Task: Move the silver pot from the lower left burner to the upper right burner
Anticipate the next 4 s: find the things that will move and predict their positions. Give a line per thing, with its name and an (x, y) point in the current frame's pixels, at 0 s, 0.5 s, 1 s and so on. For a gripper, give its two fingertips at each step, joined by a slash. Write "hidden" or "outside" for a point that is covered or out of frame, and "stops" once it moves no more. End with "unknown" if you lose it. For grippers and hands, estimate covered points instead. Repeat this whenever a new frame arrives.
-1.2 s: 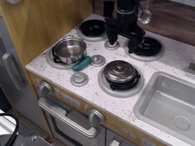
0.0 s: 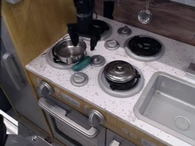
silver pot: (70, 51) (69, 50) (68, 50) (80, 47) (104, 44) (130, 43) (146, 43) (149, 44) (150, 45)
black robot gripper: (75, 46)/(92, 50) (78, 51)/(88, 54) (81, 56)/(84, 57) (91, 53)/(94, 54) (114, 52)/(116, 53) (138, 52)/(141, 54) (154, 53)/(156, 54) (154, 49)/(160, 57) (149, 44)/(161, 55)

